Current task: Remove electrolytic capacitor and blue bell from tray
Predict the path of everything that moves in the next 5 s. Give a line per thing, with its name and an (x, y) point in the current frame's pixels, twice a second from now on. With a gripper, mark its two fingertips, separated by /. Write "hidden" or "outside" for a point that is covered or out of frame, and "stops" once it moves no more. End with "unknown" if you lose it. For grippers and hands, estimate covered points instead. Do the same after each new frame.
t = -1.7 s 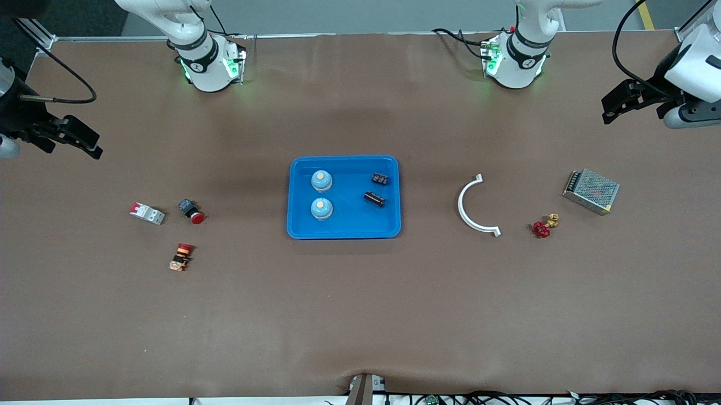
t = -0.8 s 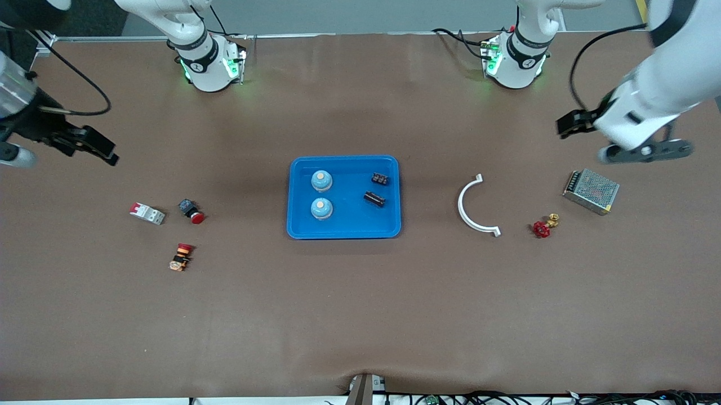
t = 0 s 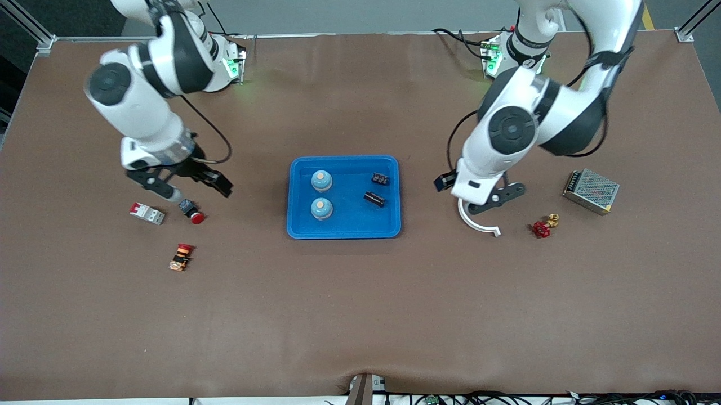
light blue bell: (321, 208) (321, 208) (321, 208) (321, 208) (321, 208) (321, 208) (305, 213) (229, 235) (156, 246) (124, 249) (130, 251)
robot's left gripper: (447, 186)/(479, 172) (399, 200)/(423, 180) (374, 207)/(390, 188) (368, 207)/(381, 190) (371, 204)/(378, 196) (387, 213)/(392, 205) (441, 212)/(447, 204) (485, 206)/(492, 199) (502, 204)/(509, 198) (501, 208)/(508, 202) (495, 208)/(501, 202)
robot's right gripper: (198, 179)/(225, 193) (267, 190)/(291, 204) (289, 196)/(313, 210) (301, 198)/(324, 212) (306, 195)/(328, 209) (312, 201)/(327, 211) (300, 201)/(318, 210) (214, 233)/(236, 235) (143, 246)/(164, 242) (111, 250)/(132, 244) (123, 254)/(142, 248)

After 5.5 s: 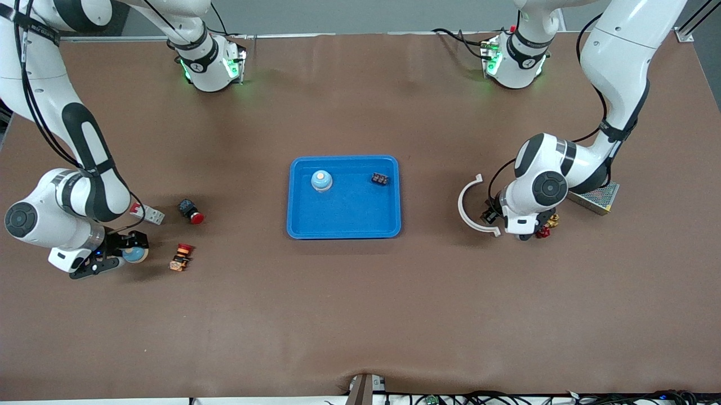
light blue bell: (321, 180) (321, 180) (321, 180) (321, 180) (321, 180) (321, 180) (317, 180) (311, 181) (285, 184) (228, 188) (183, 188)
short black electrolytic capacitor: (380, 179) (380, 179) (380, 179) (380, 179) hidden hidden hidden hidden (506, 200) (543, 197) (545, 196)
robot's left gripper: (486, 215)/(501, 201) (468, 218)/(486, 196) (418, 209)/(433, 184) (382, 202)/(393, 176) (374, 196)/(384, 171) (377, 191)/(382, 178) (384, 206)/(388, 196) (440, 214)/(445, 203) (505, 208)/(512, 198) (544, 201)/(552, 192) (541, 200)/(548, 193)
robot's right gripper: (121, 253)/(145, 246) (132, 236)/(163, 236) (212, 209)/(241, 221) (274, 188)/(301, 200) (305, 178)/(329, 189) (315, 172)/(340, 182) (314, 173)/(337, 183) (317, 176)/(334, 183) (281, 173)/(301, 179) (217, 183)/(238, 184) (172, 186)/(192, 182)

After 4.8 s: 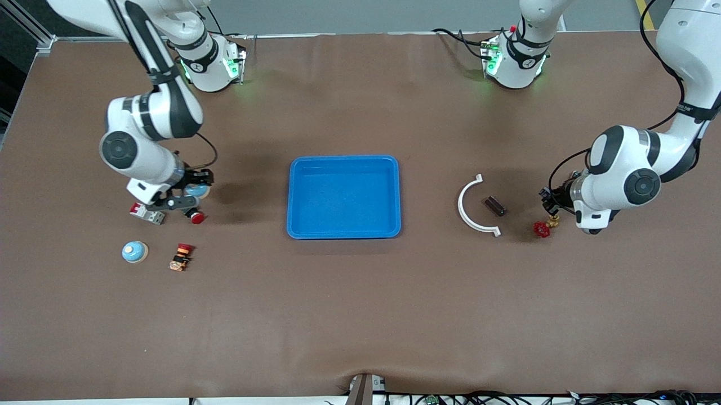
light blue bell: (197, 189) (163, 187) (152, 186) (158, 186) stops
robot's left gripper: (546, 201)/(553, 194) (537, 202)/(546, 193) (541, 217)/(562, 196) (551, 215)/(579, 193) (575, 208)/(609, 187) (587, 190)/(631, 174) (612, 164)/(660, 153) (633, 136)/(684, 129) (636, 135)/(687, 128) (631, 132)/(682, 127) (609, 129)/(659, 127)
robot's right gripper: (188, 185)/(208, 183) (152, 186)/(171, 181) (142, 187)/(160, 180) (150, 186)/(168, 180) (150, 187)/(170, 181) (141, 179)/(167, 171) (116, 188)/(148, 182) (109, 210)/(142, 208) (96, 207)/(133, 208) (84, 188)/(123, 194) (54, 170)/(96, 178)

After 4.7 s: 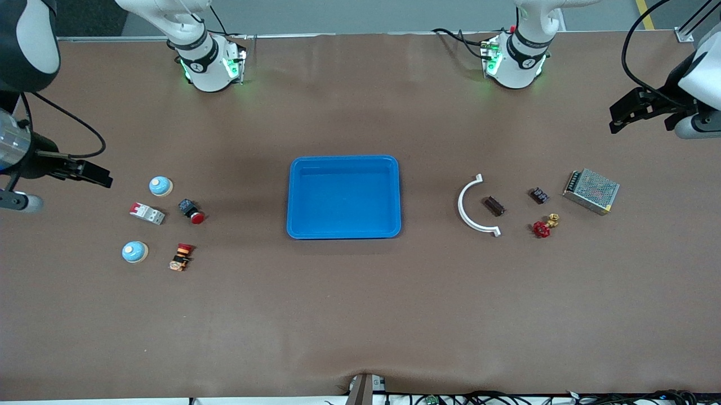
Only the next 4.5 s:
robot's right gripper: (68, 177)/(110, 184) (50, 169)/(92, 177) (37, 164)/(82, 171) (1, 153)/(48, 162) (19, 160)/(59, 169) (37, 176)/(80, 183) (51, 188)/(93, 194) (52, 188)/(94, 195) (60, 177)/(103, 182) (59, 171)/(103, 176)

